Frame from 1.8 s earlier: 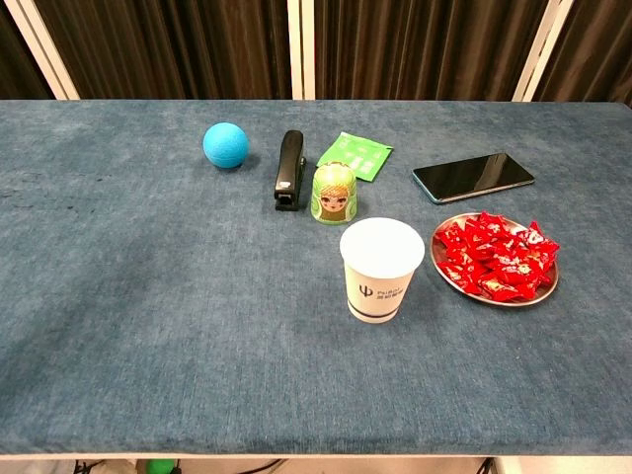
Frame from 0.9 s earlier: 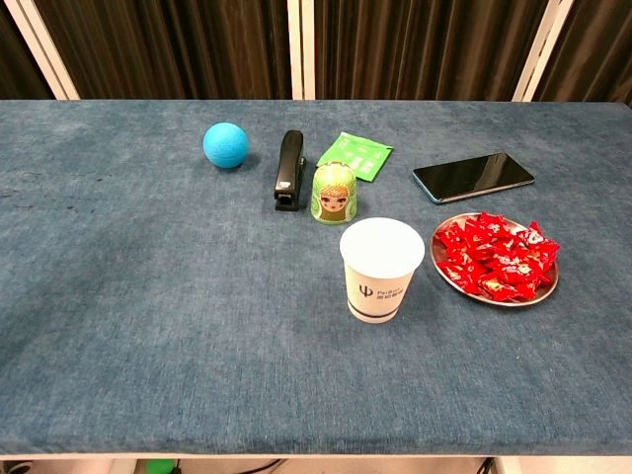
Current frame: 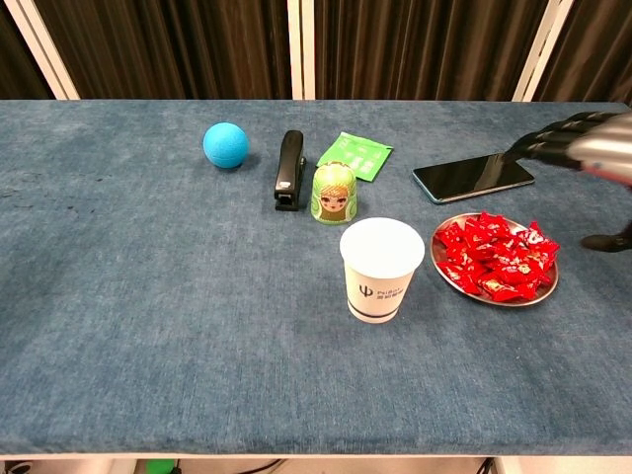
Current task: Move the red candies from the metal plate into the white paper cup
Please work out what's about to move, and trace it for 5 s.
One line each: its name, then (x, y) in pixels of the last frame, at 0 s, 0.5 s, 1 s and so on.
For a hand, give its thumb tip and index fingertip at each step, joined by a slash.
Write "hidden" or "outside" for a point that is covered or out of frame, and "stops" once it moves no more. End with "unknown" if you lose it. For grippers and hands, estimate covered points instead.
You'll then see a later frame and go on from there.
red wrapped candy: (481, 237) (481, 237) (485, 236) (491, 237) (501, 238) (508, 239) (512, 231) (504, 183) (471, 166) (415, 198) (394, 219)
red wrapped candy: (505, 242) (505, 242) (506, 240) (510, 238) (515, 236) stops
right robot hand: (582, 242)/(515, 154) (524, 272)/(471, 195) (514, 274)/(467, 220) (506, 275)/(467, 236) (500, 269)/(473, 234) (492, 259)/(477, 230) (491, 242)/(490, 234) (486, 194)/(486, 183) (454, 178)/(456, 167) (399, 213)/(401, 204) (391, 226)/(379, 212)

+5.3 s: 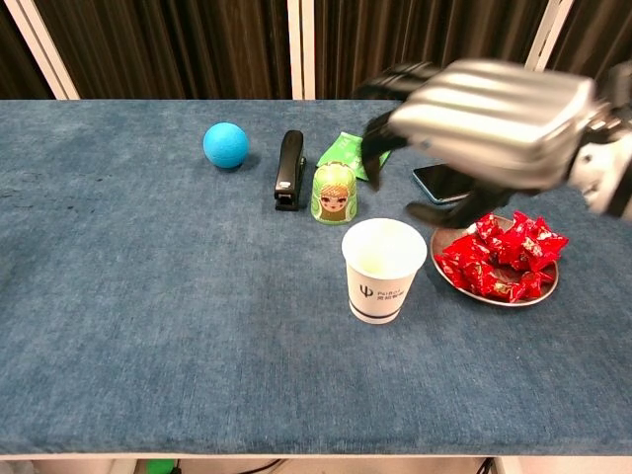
red wrapped candy: (531, 239) (531, 239) (531, 239) (531, 239) (532, 239) (527, 231) (486, 215) (413, 218) (381, 267) stops
right robot hand: (406, 208)/(375, 187) (521, 207)/(477, 168) (546, 241)/(511, 211) (532, 249)/(514, 229) (534, 246)/(525, 230) (530, 231)/(528, 217) (490, 212)/(488, 198) (422, 205)/(411, 184) (415, 206)/(355, 152) (543, 208)/(493, 156) (590, 241)/(546, 193)

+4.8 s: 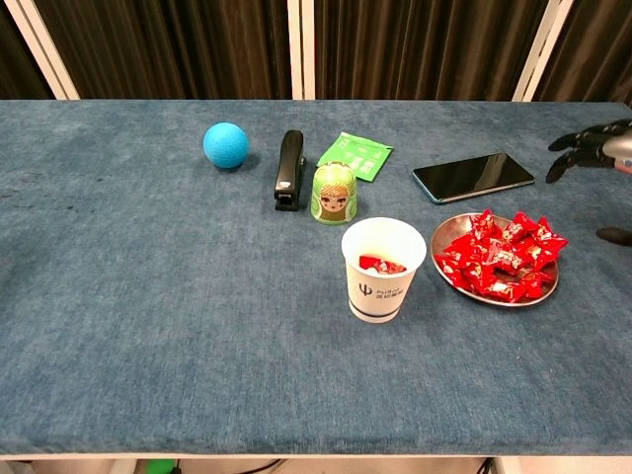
red wrapped candy: (519, 228) (519, 228) (516, 229) (512, 233) (505, 235) (504, 234) (504, 234) (502, 236) (504, 236) stops
red wrapped candy: (538, 258) (538, 258) (538, 258) (534, 261) (526, 264) stops
right robot hand: (596, 233)/(549, 181) (580, 253)/(542, 211) (567, 256)/(536, 219) (559, 260)/(532, 227) (550, 264)/(523, 230) (551, 247)/(525, 216) (555, 252)/(527, 226) (548, 258)/(512, 231) (546, 252)/(507, 224) (528, 248)/(496, 223) (519, 249)/(501, 229)

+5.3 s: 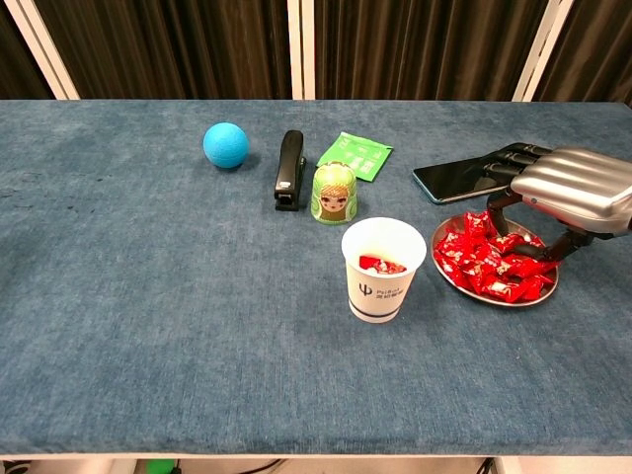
red wrapped candy: (507, 242) (505, 227) (457, 201) (402, 212) hidden hidden hidden hidden hidden hidden hidden
red wrapped candy: (524, 265) (524, 265) (524, 265) (524, 265) (524, 265) (524, 265) (524, 265) (524, 264) (522, 264) (528, 263) (521, 234)
right robot hand: (513, 249)/(504, 233) (514, 232)/(514, 220) (469, 208)/(470, 194) (414, 217)/(416, 203) (408, 232)/(356, 176) (504, 233)/(457, 159) (546, 258)/(511, 210) (542, 274)/(510, 244) (535, 276)/(511, 252) (535, 269)/(523, 254) (525, 239)/(519, 227)

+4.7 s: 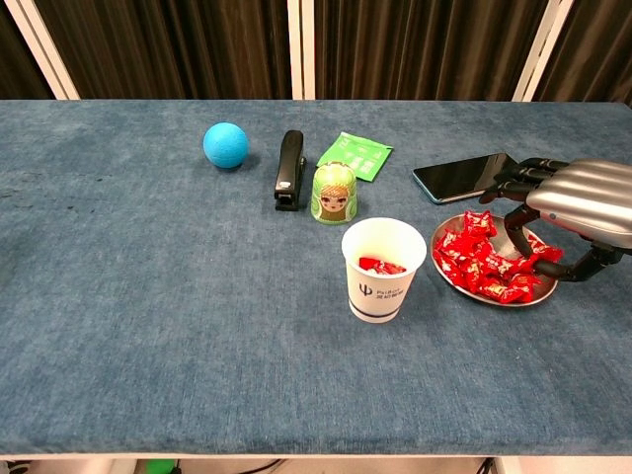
red wrapped candy: (528, 262) (515, 216) (435, 206) (386, 260) stops
red wrapped candy: (479, 224) (479, 224) (479, 224) (479, 224) (479, 224) (479, 224) (479, 224) (488, 227) (496, 226) (502, 221) (482, 189)
right robot hand: (534, 266)/(528, 254) (519, 221)/(513, 208) (446, 208)/(428, 192) (406, 243)/(361, 211) (490, 207)/(449, 163) (510, 223)/(476, 193) (499, 232)/(472, 208) (496, 239)/(475, 217) (500, 236)/(483, 220) (505, 227)/(490, 215) (487, 196)/(470, 182)

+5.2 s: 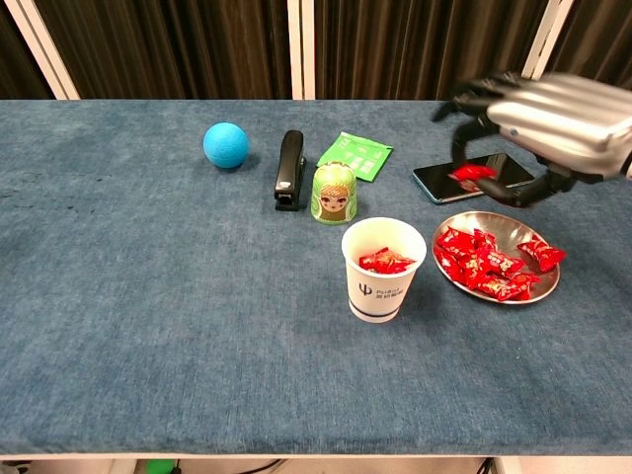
red wrapped candy: (472, 176) (403, 199) (370, 236) (361, 246) stops
red wrapped candy: (473, 270) (473, 270) (473, 270) (473, 270) (473, 270) (473, 270) (471, 270) (471, 267) (471, 240) (441, 210) (392, 222)
right robot hand: (478, 183)/(460, 169) (408, 204)/(388, 198) (405, 227)/(359, 195) (466, 218)/(421, 178) (485, 249)/(443, 215) (484, 268)/(448, 238) (481, 273)/(455, 249) (477, 270)/(463, 251) (476, 247)/(469, 227) (445, 217)/(439, 197) (396, 229)/(389, 210)

